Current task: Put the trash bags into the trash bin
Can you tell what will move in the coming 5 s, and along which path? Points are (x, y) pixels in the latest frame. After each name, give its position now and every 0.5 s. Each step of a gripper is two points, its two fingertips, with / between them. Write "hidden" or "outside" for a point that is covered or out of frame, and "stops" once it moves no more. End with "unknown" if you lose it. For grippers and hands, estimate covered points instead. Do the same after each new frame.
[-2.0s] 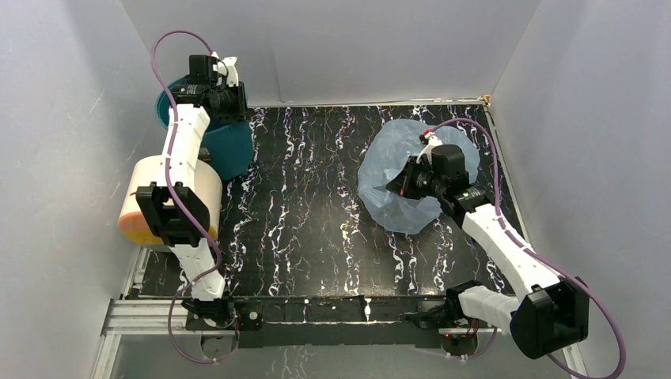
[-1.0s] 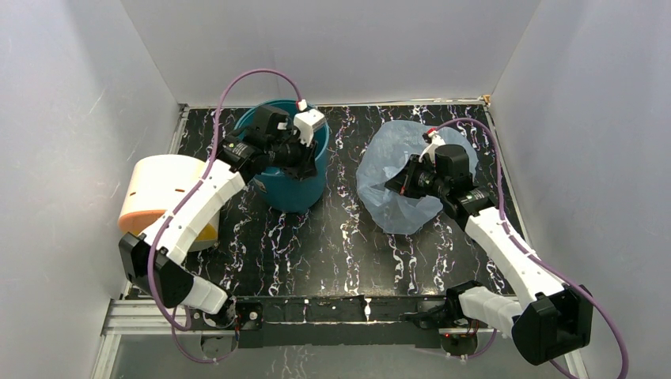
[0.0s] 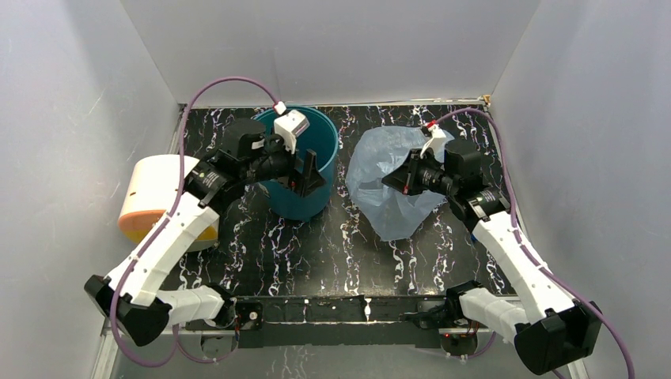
light blue plastic bag: (399, 179) (392, 183) (397, 201) (402, 220) (396, 243) (393, 239) (395, 225) (390, 226) (391, 241) (395, 237) (390, 234)
robot's left gripper: (305, 164)/(327, 181) (316, 205)/(328, 224) (319, 251)/(330, 269) (322, 237)/(338, 261) (316, 234)/(332, 260) (319, 234)/(333, 264) (324, 230)/(338, 261) (325, 229)/(338, 261) (327, 229)/(341, 260) (336, 227)/(347, 254) (339, 234)/(340, 236)
robot's right gripper: (383, 178)/(383, 178) (386, 191)/(386, 191) (401, 203)/(401, 203) (396, 213)/(396, 213) (397, 227)/(397, 227) (401, 203)/(401, 203) (397, 206)/(397, 206) (392, 215)/(392, 215) (397, 205)/(397, 205) (392, 215)/(392, 215) (392, 201)/(392, 201)

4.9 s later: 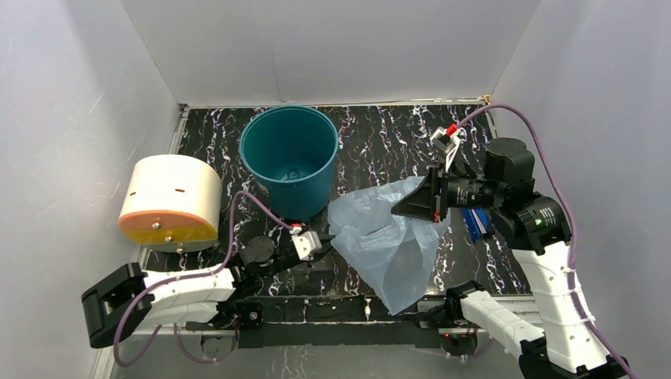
light blue plastic bag: (391, 237) (387, 219) (382, 236) (393, 240) (389, 234) (390, 230) (391, 227) (396, 219) (398, 217) (406, 230) (391, 239)
robot's left gripper: (341, 236)/(343, 239) (335, 211)/(336, 212) (347, 231)/(353, 238) (359, 236)/(370, 251) (322, 224)/(338, 253) (315, 224)/(324, 258) (317, 221)/(324, 255) (324, 227)/(331, 259) (328, 216)/(339, 248) (317, 216)/(331, 249) (324, 228)/(332, 264)
robot's right gripper: (391, 207)/(391, 207) (400, 177)/(400, 177) (418, 191)/(418, 191) (432, 203)/(432, 203) (427, 190)/(427, 190) (424, 188)/(424, 188) (418, 185)/(418, 185) (411, 183)/(411, 183) (407, 184)/(407, 184) (401, 200)/(401, 200) (393, 176)/(393, 176)

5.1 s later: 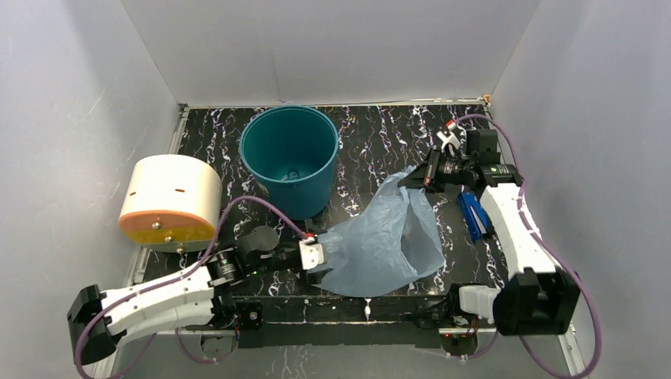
light blue plastic bag: (387, 241) (385, 241) (386, 241) (396, 227) (420, 195) (416, 155) (382, 122) (338, 112) (323, 124) (324, 134) (328, 126)
robot's left gripper: (328, 233)/(334, 268) (333, 236)/(337, 271) (335, 242)/(339, 274) (342, 249)/(343, 250) (377, 199)/(378, 201) (373, 135)/(374, 136) (339, 92)/(340, 94) (308, 79)/(309, 80) (288, 87)/(290, 89) (279, 104)/(281, 105) (291, 133)/(293, 133)
robot's right gripper: (399, 183)/(399, 183) (411, 193)/(411, 193) (410, 194)/(410, 194) (413, 188)/(413, 188) (437, 145)/(437, 145) (431, 126)/(431, 126) (411, 114)/(411, 114) (360, 105)/(360, 105) (348, 110)/(348, 110) (349, 105)/(349, 105) (352, 78)/(352, 78)

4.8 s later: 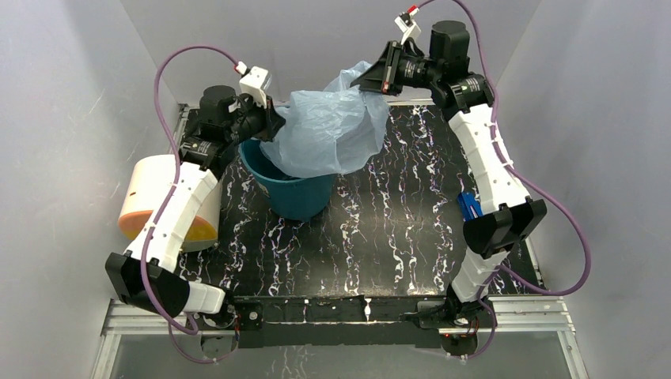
teal trash bin: (290, 161) (290, 161) (290, 161) (290, 161) (290, 161) (290, 161) (290, 161) (290, 161) (298, 166) (318, 180) (344, 185)
light blue plastic bag: (326, 126) (331, 126) (318, 134) (317, 134) (316, 132) (300, 134) (295, 147) (289, 158) (291, 170) (314, 181) (341, 188)
robot's left gripper: (285, 120)/(287, 120) (290, 145)/(298, 147) (259, 127)/(285, 136) (281, 160)/(296, 187) (293, 150)/(294, 151) (270, 154)/(278, 156) (232, 137)/(259, 142) (224, 140)/(249, 136) (251, 149)/(259, 149) (280, 156)/(282, 156) (304, 160)/(307, 159)
robot's right gripper: (352, 84)/(352, 84) (350, 82)/(350, 82) (341, 92)/(341, 92) (339, 96)/(339, 96) (330, 100)/(330, 100) (311, 97)/(311, 97) (305, 112)/(305, 112) (295, 144)/(295, 144) (305, 177)/(305, 177) (333, 176)/(333, 176) (355, 175)/(355, 175)

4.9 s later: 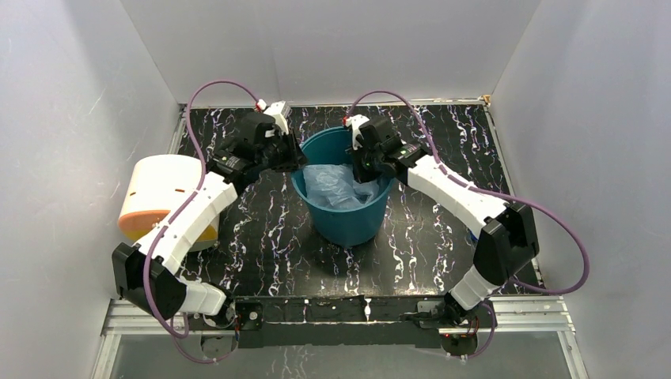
light blue plastic bag: (340, 187) (349, 189) (354, 180) stops
robot's left gripper: (303, 160)/(307, 159) (309, 162)/(312, 162) (295, 156)/(322, 156) (270, 154)/(303, 156) (319, 160)/(340, 181) (341, 179)/(344, 181) (341, 179)/(352, 186) (330, 157)/(348, 173) (339, 160)/(356, 175) (347, 149)/(365, 164) (361, 153)/(372, 162)
robot's right gripper: (354, 175)/(354, 175) (355, 176)/(355, 176) (362, 153)/(362, 153) (357, 148)/(357, 148) (364, 159)/(364, 159) (363, 145)/(363, 145) (362, 158)/(362, 158) (364, 147)/(364, 147) (359, 144)/(363, 145) (360, 146)/(364, 148) (362, 141)/(366, 142)

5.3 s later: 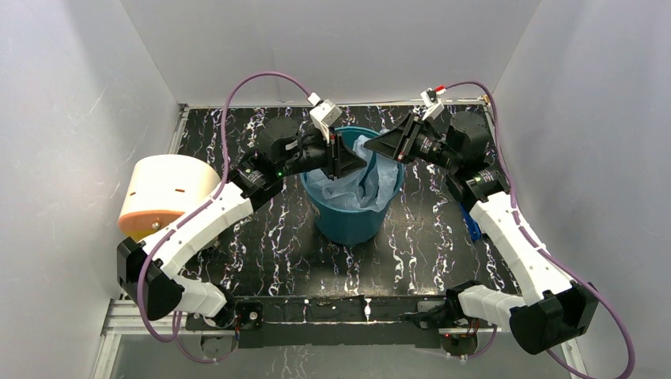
robot's left gripper: (365, 160)/(367, 163) (359, 170)/(360, 171) (351, 179)/(352, 180) (355, 183)/(356, 184) (355, 188)/(355, 189) (351, 185)/(357, 194) (351, 167)/(362, 179) (365, 171)/(366, 172) (356, 170)/(357, 171) (354, 170)/(355, 171) (331, 154)/(332, 155)
robot's right gripper: (365, 142)/(368, 143) (360, 142)/(363, 144) (354, 146)/(357, 151) (351, 148)/(353, 153) (351, 152)/(352, 153) (351, 151)/(351, 151) (352, 153)/(352, 153) (352, 151)/(352, 151) (356, 148)/(359, 151) (357, 154)/(361, 156) (365, 146)/(365, 146)

